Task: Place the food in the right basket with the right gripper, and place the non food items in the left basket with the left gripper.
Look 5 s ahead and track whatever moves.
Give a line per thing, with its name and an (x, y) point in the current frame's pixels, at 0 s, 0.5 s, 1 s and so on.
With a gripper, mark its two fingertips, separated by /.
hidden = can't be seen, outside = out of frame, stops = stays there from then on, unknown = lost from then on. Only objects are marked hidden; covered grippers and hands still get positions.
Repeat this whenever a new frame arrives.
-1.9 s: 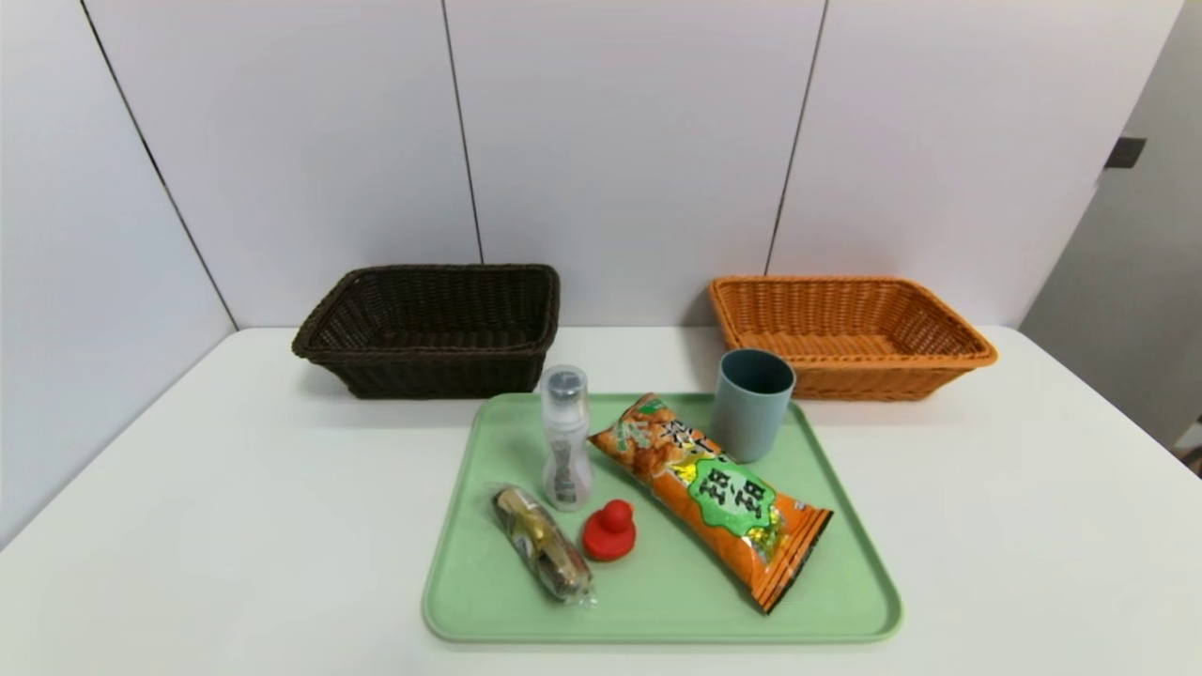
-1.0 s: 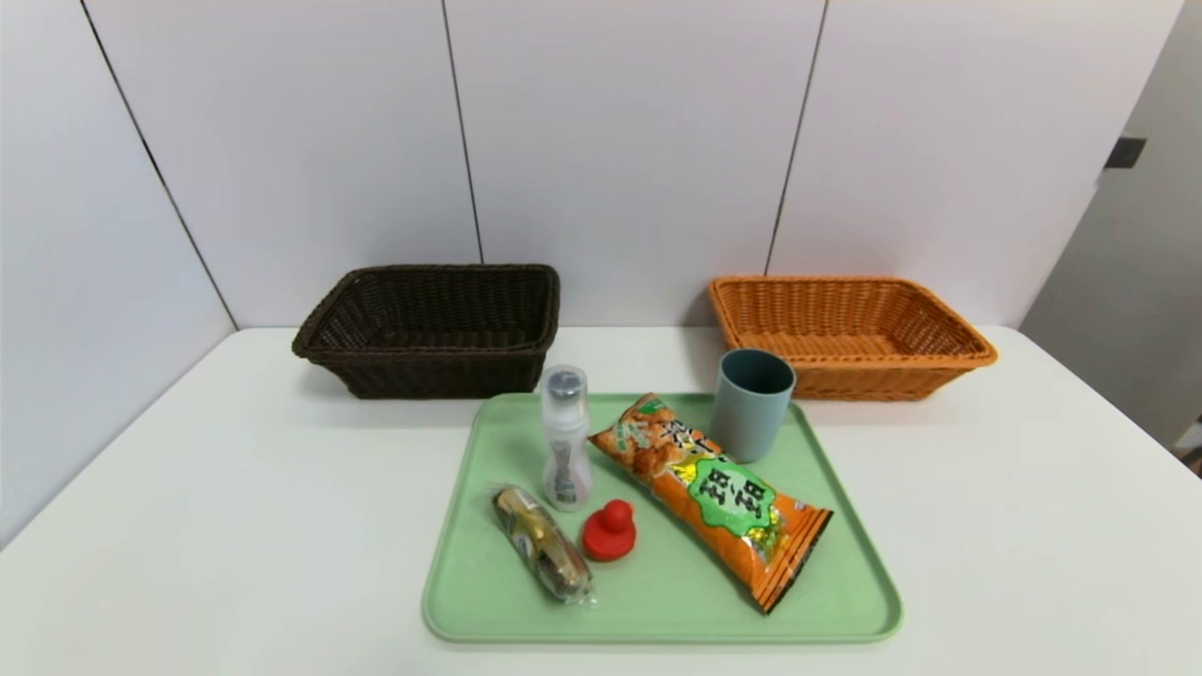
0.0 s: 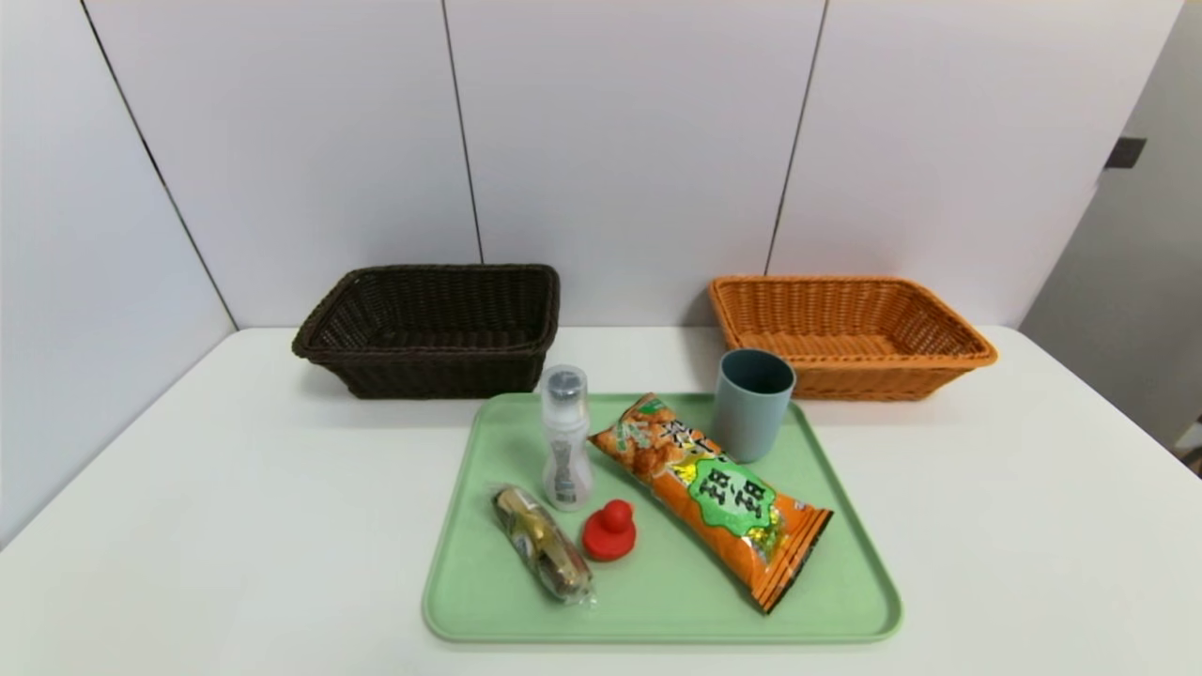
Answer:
robot's left gripper: outside outside outside outside outside/(119, 531) (127, 424)/(234, 424) (271, 404)/(359, 433) (366, 448)/(458, 464) (389, 474)/(486, 478) (429, 470)/(527, 459) (463, 489)/(566, 478)
robot's right gripper: outside outside outside outside outside (1178, 492)/outside (1132, 476)/(1197, 421) (1102, 492)/(1169, 441) (1076, 474)/(1148, 430) (1056, 461)/(1127, 418) (1056, 459)/(1078, 398)

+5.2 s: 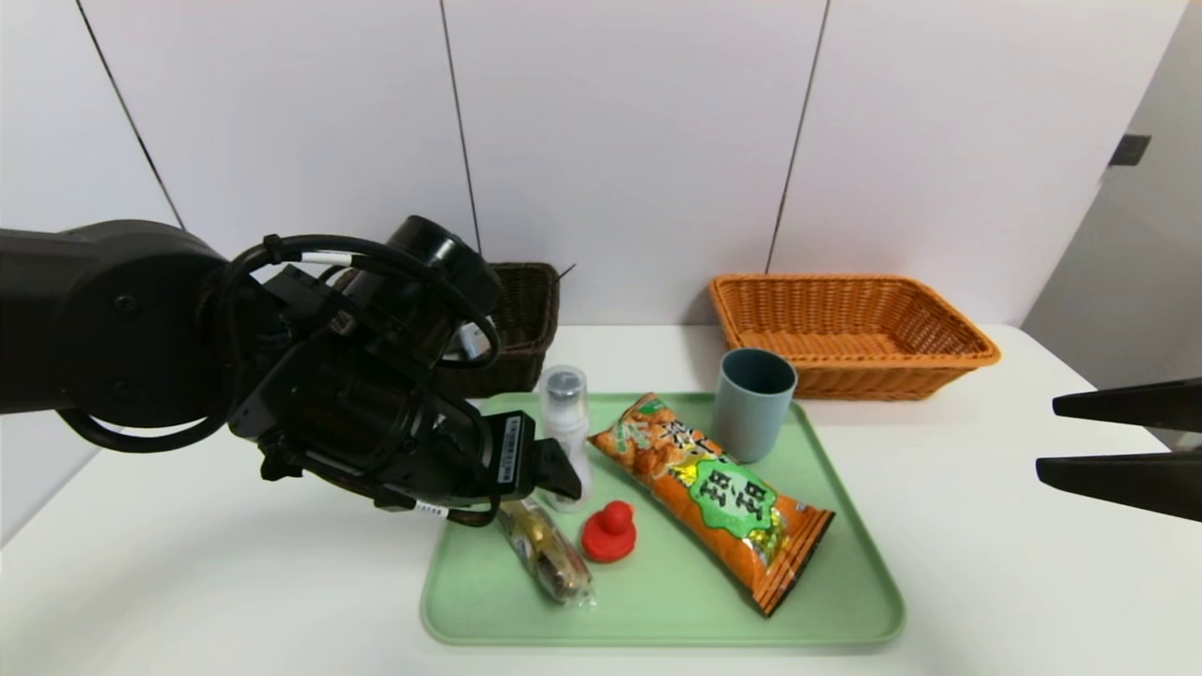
robot's left gripper: (471, 496)/(574, 485) (475, 507)/(578, 500) (474, 513)/(581, 515) (476, 507)/(583, 509) (478, 468)/(582, 480) (515, 428)/(611, 450) (534, 429)/(626, 453) (539, 417)/(631, 441) (547, 420)/(637, 459) (547, 399)/(635, 439) (560, 402)/(634, 435)
robot's right gripper: (1053, 463)/(1073, 400) (1049, 477)/(1071, 414) (1049, 481)/(1071, 418) (1048, 480)/(1070, 417) (1047, 482)/(1068, 419) (1046, 483)/(1067, 419) (1048, 484)/(1070, 420) (1050, 487)/(1069, 422) (1058, 497)/(1076, 429) (1063, 498)/(1081, 428) (1073, 507)/(1090, 434)

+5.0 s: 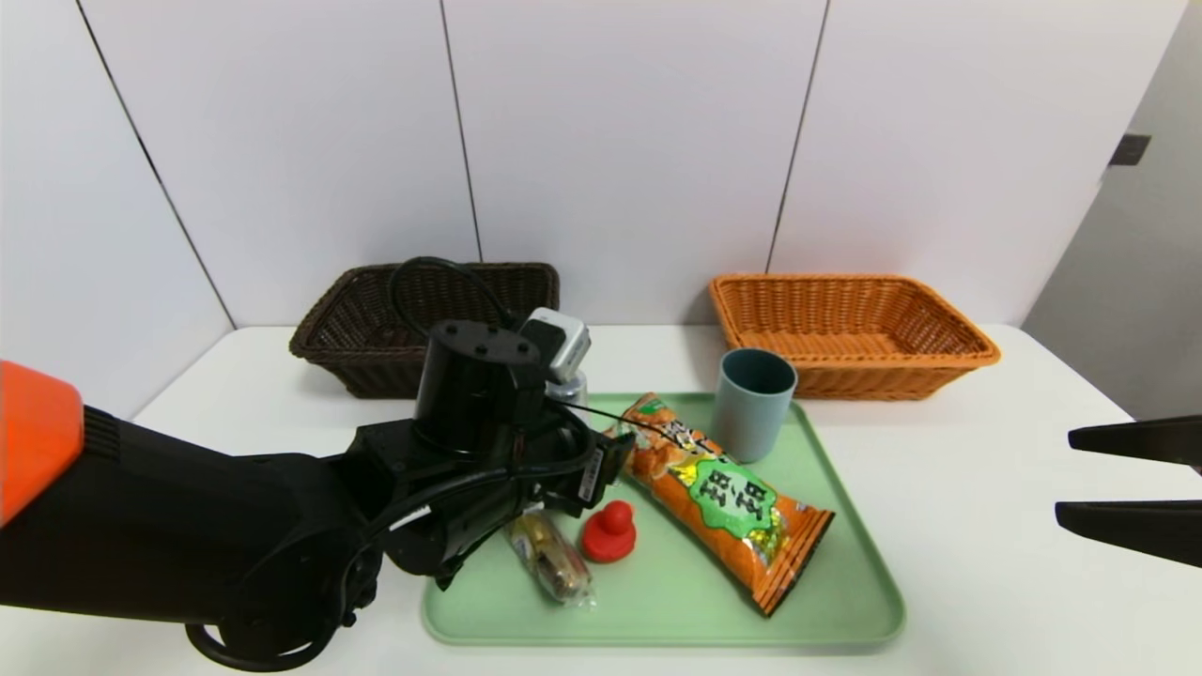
white bottle with clear cap: (565, 438) (557, 392) (548, 347) (480, 269) (394, 242) (370, 274) (374, 294) (374, 304) stops
robot's left gripper: (560, 402)/(634, 435) (575, 411)/(607, 425) (568, 379)/(602, 391) (496, 251)/(532, 258) (371, 211)/(405, 212) (361, 253)/(391, 253) (371, 285)/(398, 283) (357, 297)/(405, 295) (317, 273)/(389, 268) (246, 224)/(340, 217) (178, 241)/(293, 233)

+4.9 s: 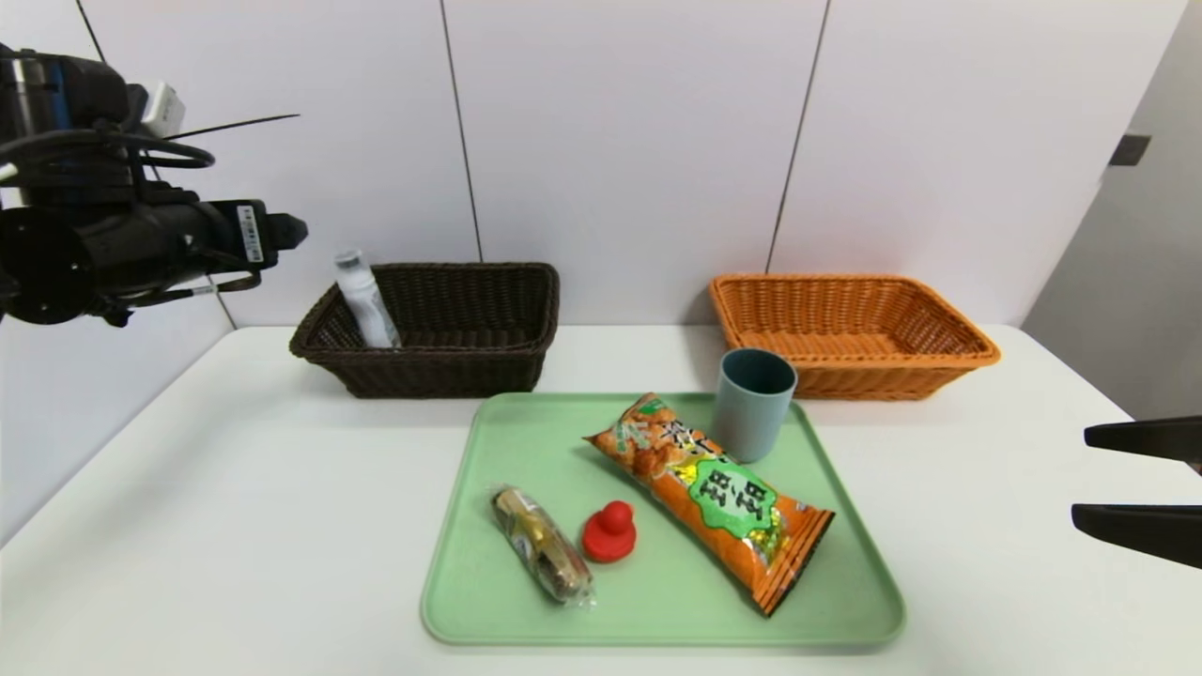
robot's left gripper: (187, 230)/(299, 222) (129, 339)/(258, 332) (95, 391)/(232, 386) (60, 415)/(204, 411) (52, 416)/(196, 411) (45, 424)/(190, 420) stops
robot's right gripper: (1091, 509)/(1107, 432) (1078, 515)/(1075, 414) (928, 494)/(909, 372) (676, 462)/(711, 359) (533, 482)/(594, 393) (488, 530)/(557, 438) (505, 542)/(568, 452) (502, 567)/(562, 472) (506, 576)/(563, 479) (520, 564)/(554, 504) (540, 536)/(545, 528)

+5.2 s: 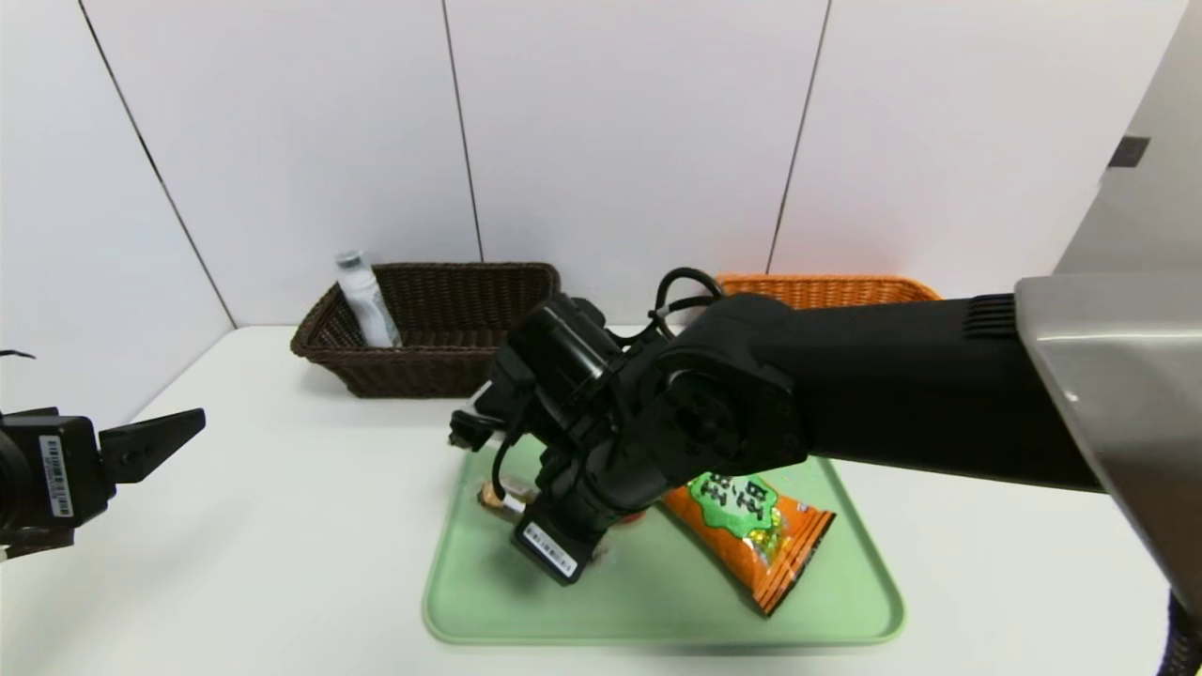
brown snack in clear wrapper: (539, 520) (625, 414) (726, 315) (900, 265) (937, 246) (856, 263) (823, 296) (809, 340) stops
robot's left gripper: (41, 419)/(187, 414) (31, 417)/(178, 411) (27, 413)/(174, 407) (27, 412)/(174, 405) (29, 415)/(176, 408) (36, 430)/(181, 421) (38, 435)/(183, 427) (38, 434)/(184, 426) (35, 413)/(181, 403) (99, 374)/(235, 367) (283, 358)/(394, 364)
robot's right gripper: (540, 516)/(545, 508) (565, 425)/(571, 417) (737, 316)/(742, 308) (933, 264)/(937, 254) (956, 252)/(959, 244) (871, 263)/(873, 257) (844, 291)/(846, 285) (835, 306)/(849, 263) (869, 274)/(902, 208) (971, 247)/(1063, 194) (1122, 348)/outside

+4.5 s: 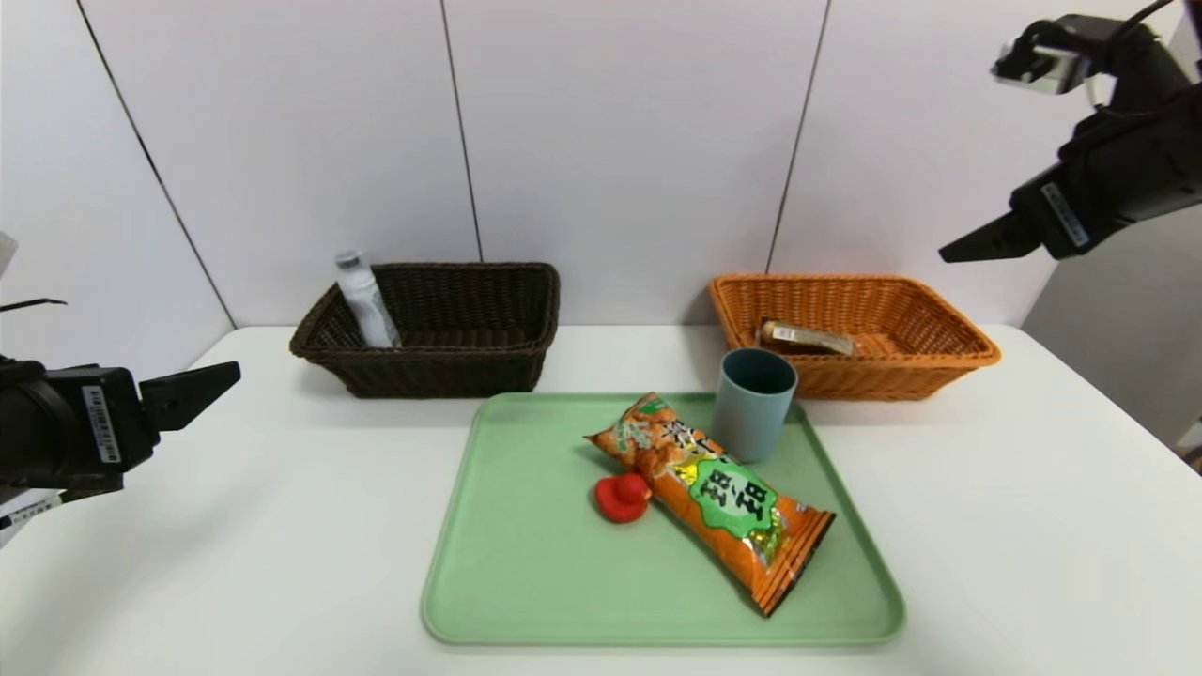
robot's left gripper: (91, 375)/(228, 367) (271, 357)/(383, 362) (460, 405)/(563, 444) (555, 425)/(655, 476) (568, 442)/(664, 495) (577, 456)/(677, 487) (578, 469)/(677, 497) (577, 478)/(673, 504) (568, 481)/(662, 505) stops
robot's right gripper: (962, 247)/(1051, 192) (1112, 341)/outside (1193, 394)/outside (1186, 400)/outside (1168, 434)/outside (1167, 463)/outside (1170, 465)/outside (1174, 473)/outside stops

